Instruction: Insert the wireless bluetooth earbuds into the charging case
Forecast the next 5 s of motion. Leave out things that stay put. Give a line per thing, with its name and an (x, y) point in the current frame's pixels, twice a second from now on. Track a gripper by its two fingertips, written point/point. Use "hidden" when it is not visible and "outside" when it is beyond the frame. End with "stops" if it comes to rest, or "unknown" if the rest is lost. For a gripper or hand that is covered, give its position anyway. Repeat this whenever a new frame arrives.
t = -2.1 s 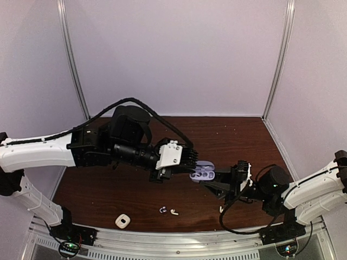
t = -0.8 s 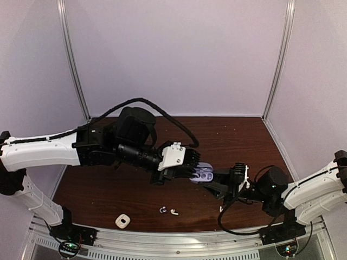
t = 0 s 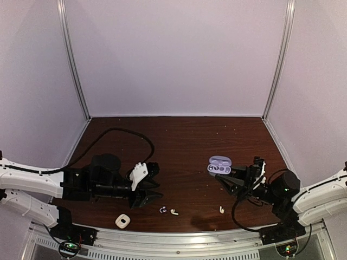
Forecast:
purple charging case: (220, 165) (222, 166) (222, 165) (223, 165) (224, 164) (224, 164) (223, 165) (223, 165) (223, 165) (223, 165) (212, 173)
purple earbud: (214, 168) (215, 168) (216, 167) (217, 166) (218, 165) (218, 166) (217, 166) (217, 167) (217, 166) (217, 167) (206, 176)
purple earbud: (163, 210) (163, 210) hidden hidden (167, 184) (167, 184) (166, 183) (164, 180) (162, 177) (163, 170) (172, 165)
robot's left gripper: (159, 185)/(163, 195) (158, 199)/(161, 214) (164, 201)/(164, 215) (162, 185)/(165, 194) (169, 170)/(174, 178) (167, 172)/(171, 178) (164, 182)/(168, 186) (160, 181)/(164, 186) (159, 180)/(161, 182) (160, 175)/(161, 177) (165, 161)/(165, 164)
robot's right gripper: (217, 174)/(219, 167) (219, 175)/(221, 168) (220, 174)/(222, 168) (220, 174)/(222, 167) (221, 173)/(223, 166) (221, 173)/(223, 166) (221, 173)/(223, 167) (220, 173)/(223, 167) (221, 173)/(223, 167) (221, 173)/(223, 167) (212, 183)/(214, 176)

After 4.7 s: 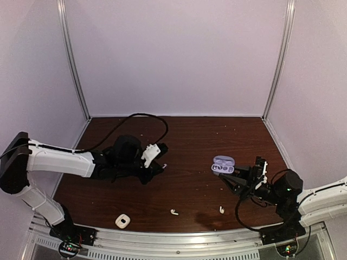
purple charging case: (223, 165) (206, 178) (197, 182) (193, 184) stops
purple earbud: (217, 167) (200, 181) (192, 185) (188, 189) stops
purple earbud: (164, 166) (176, 165) (187, 178) (193, 183) (195, 185) stops
robot's left gripper: (161, 169)/(163, 171) (173, 167)/(173, 170) (186, 181)/(185, 184) (190, 184)/(190, 187) (192, 187)/(191, 190) (192, 187)/(192, 190) (192, 184)/(191, 191) (191, 181)/(190, 190) (191, 182)/(191, 186) (192, 183)/(191, 186) (195, 185)/(194, 191)
robot's right gripper: (220, 174)/(223, 167) (205, 186)/(206, 179) (195, 192)/(195, 184) (192, 193)/(192, 186) stops

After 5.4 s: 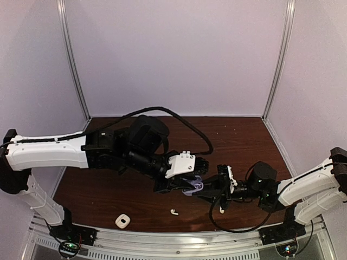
purple charging case: (192, 185) (192, 186) (192, 186) (194, 187) (195, 187) (196, 183) (197, 181) (198, 181) (201, 182) (208, 149) (201, 141)
robot's left gripper: (195, 179)/(194, 188) (197, 180)/(197, 186) (198, 184)/(198, 186) (199, 187)/(199, 188) (201, 187)/(200, 188) (200, 175)/(199, 187) (182, 157)/(184, 188) (190, 174)/(189, 204) (196, 181)/(193, 213) (161, 134)/(176, 160) (136, 125)/(158, 133)
robot's right gripper: (193, 195)/(192, 187) (193, 195)/(192, 188) (193, 195)/(192, 188) (193, 196)/(193, 189) (195, 197)/(194, 190) (196, 193)/(195, 185) (197, 191)/(196, 184) (198, 191)/(197, 183) (199, 190)/(198, 183) (202, 162)/(204, 158) (201, 138)/(205, 137)

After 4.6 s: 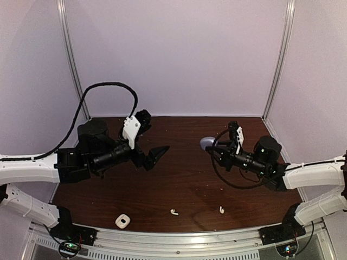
purple charging case: (209, 144) (200, 140) (190, 150) (193, 151) stops
white charging case: (123, 221) (123, 221) (123, 221) (123, 221) (123, 221) (123, 221) (123, 221) hidden (167, 180) (178, 176) (182, 175)
robot's left gripper: (151, 127)/(169, 148) (129, 128)/(150, 132) (124, 142)/(145, 145) (123, 154)/(142, 158) (123, 192)/(140, 201) (115, 215)/(129, 222) (117, 219)/(128, 225) (129, 210)/(138, 216) (162, 179)/(169, 188) (177, 171)/(183, 183) (180, 171)/(186, 184)
robot's right gripper: (207, 148)/(209, 145) (198, 142)/(202, 141) (188, 152)/(192, 152) (190, 151)/(200, 149) (193, 140)/(208, 137) (196, 138)/(210, 134) (198, 142)/(212, 137) (199, 146)/(211, 142) (194, 167)/(200, 164) (184, 181)/(188, 177) (180, 179)/(183, 177)

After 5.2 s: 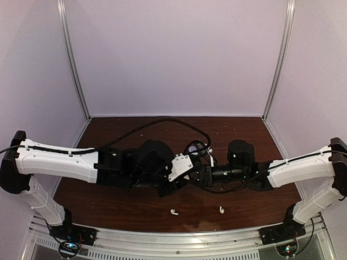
white charging case: (183, 175) (182, 175) (181, 174) (182, 170) (183, 169) (184, 167) (185, 165) (185, 165) (187, 165) (192, 164) (197, 165)
robot's left gripper: (180, 171)/(185, 183) (179, 170)/(185, 183) (174, 161)/(184, 182) (170, 155)/(179, 176) (178, 162)/(183, 179) (179, 160)/(184, 174) (180, 159)/(184, 173) (181, 160)/(185, 174) (181, 160)/(185, 174) (178, 151)/(187, 175) (186, 149)/(192, 166)
robot's right gripper: (179, 178)/(182, 177) (179, 179)/(181, 177) (180, 177)/(181, 176) (184, 169)/(185, 168) (185, 169)/(185, 168) (185, 170)/(185, 168) (185, 171)/(185, 169) (185, 170)/(185, 168) (185, 169)/(185, 168) (192, 169)/(192, 166) (196, 171)/(196, 167)

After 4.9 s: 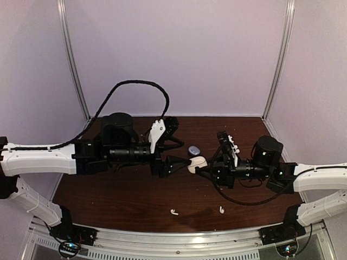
white charging case: (197, 165) (197, 165) (195, 170) (208, 154) (232, 129) (241, 125) (242, 126) (242, 127) stops
white earbud: (222, 210) (222, 210) (222, 210) (222, 210) (222, 210) (222, 210) hidden hidden (214, 204) (213, 203) (211, 200)
robot's left gripper: (184, 145)/(191, 163) (187, 154)/(193, 169) (180, 144)/(186, 154) (169, 138)/(178, 150) (204, 191)/(206, 207) (229, 199)/(231, 213) (228, 201)/(232, 213) (205, 192)/(209, 203) (201, 196)/(204, 205) (217, 194)/(221, 203) (212, 199)/(215, 204)
robot's right gripper: (196, 171)/(196, 167) (196, 172)/(196, 168) (195, 178)/(195, 174) (206, 161)/(207, 157) (231, 132)/(232, 131) (239, 129)/(240, 128) (239, 131)/(240, 130) (239, 131)/(240, 130) (238, 133)/(239, 133) stops

